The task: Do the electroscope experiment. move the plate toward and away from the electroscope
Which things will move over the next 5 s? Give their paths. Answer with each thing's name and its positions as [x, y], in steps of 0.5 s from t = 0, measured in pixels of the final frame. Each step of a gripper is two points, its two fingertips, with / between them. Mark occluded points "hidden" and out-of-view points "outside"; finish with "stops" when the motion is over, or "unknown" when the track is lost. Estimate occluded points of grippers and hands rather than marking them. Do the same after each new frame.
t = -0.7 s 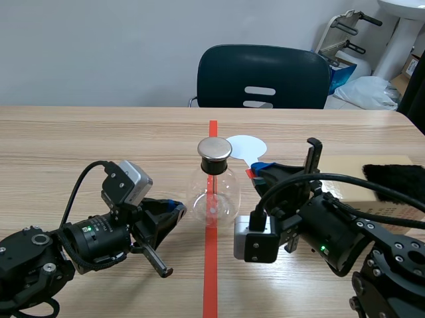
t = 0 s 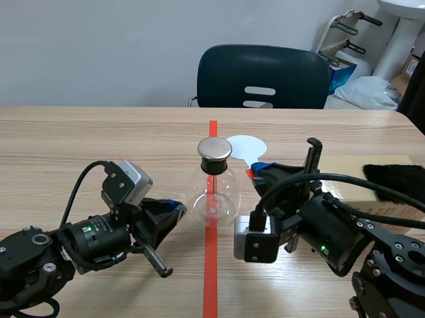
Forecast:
white round plate with red handle: [247, 150] [248, 150] [249, 150] [261, 143] [276, 132] [260, 126] [230, 135] [247, 130] [264, 125] [254, 127] [238, 132]
robot's right gripper: [254, 170]/[254, 169] [254, 170]/[254, 169] [254, 170]/[254, 169] [271, 163]/[271, 162] [282, 150]/[282, 149] [267, 147]/[267, 146] [239, 160]/[239, 159] [238, 161]/[238, 160] [266, 147]/[266, 146] [279, 143]/[280, 142] [250, 154]/[250, 153]

